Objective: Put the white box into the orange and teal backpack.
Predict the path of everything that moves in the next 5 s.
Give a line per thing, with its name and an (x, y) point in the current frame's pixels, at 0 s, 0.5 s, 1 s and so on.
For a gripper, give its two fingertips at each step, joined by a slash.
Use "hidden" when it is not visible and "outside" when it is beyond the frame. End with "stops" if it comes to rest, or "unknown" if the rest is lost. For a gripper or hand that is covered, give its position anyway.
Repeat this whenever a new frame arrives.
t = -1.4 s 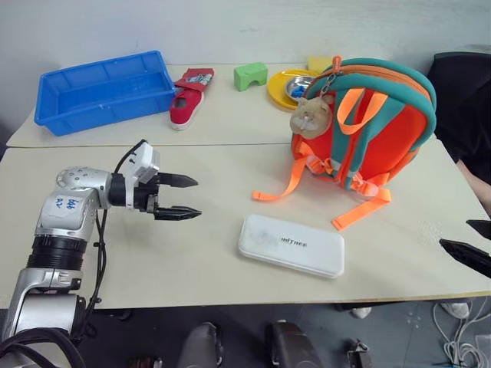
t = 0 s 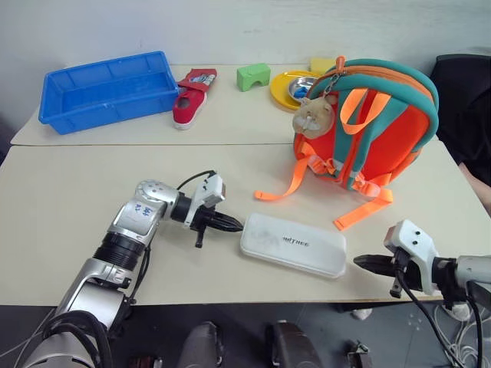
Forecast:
white rectangular box: (293, 245) (296, 244) (296, 244) (289, 240) (286, 231) (252, 178) (220, 135) (209, 124) (241, 96) (240, 85) (245, 111)
orange and teal backpack: (365, 125) (365, 125) (365, 125) (379, 132) (377, 132) (372, 129) (368, 127) (366, 127) (360, 169) (361, 177) (365, 175)
beige plush keychain: (312, 118) (312, 118) (312, 118) (326, 122) (324, 122) (319, 120) (314, 119) (308, 117) (299, 172) (302, 182) (315, 176)
left gripper: (243, 229)/(243, 226) (233, 238)/(232, 234) (241, 243)/(238, 243) (262, 240)/(257, 243) (265, 226)/(259, 230) (228, 178)/(223, 184) (197, 141)/(191, 149) (186, 132)/(182, 140) (204, 109)/(197, 118) (197, 98)/(191, 104) (206, 122)/(200, 118)
right gripper: (353, 261)/(354, 259) (347, 249)/(348, 247) (347, 248)/(348, 245) (339, 246)/(340, 243) (336, 245)/(336, 242) (347, 203)/(361, 196) (335, 154)/(366, 148) (318, 148)/(341, 146) (349, 199)/(368, 188) (360, 207)/(377, 196) (359, 206)/(377, 195)

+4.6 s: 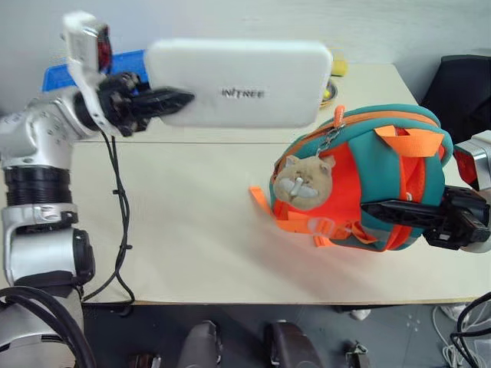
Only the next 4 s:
white rectangular box: (239, 84) (246, 118) (256, 120) (271, 133) (326, 165) hidden hidden hidden hidden
orange and teal backpack: (361, 177) (366, 175) (373, 179) (381, 185) (377, 182) (364, 181) (371, 185) stops
beige plush keychain: (303, 182) (318, 175) (321, 178) (328, 185) (316, 189) (292, 184) (309, 179) (309, 176) (252, 160)
left gripper: (195, 96)/(189, 102) (209, 129)/(203, 122) (218, 130)/(212, 121) (233, 142)/(228, 130) (295, 172)/(292, 152) (313, 173)/(311, 150) (287, 176)/(287, 135) (309, 187)/(306, 156) (247, 163)/(247, 151)
right gripper: (361, 206)/(377, 195) (359, 206)/(377, 195) (366, 212)/(385, 201) (370, 219)/(389, 206) (352, 216)/(372, 204) (335, 219)/(357, 206) (337, 217)/(358, 205) (337, 217)/(358, 205) (353, 219)/(372, 208)

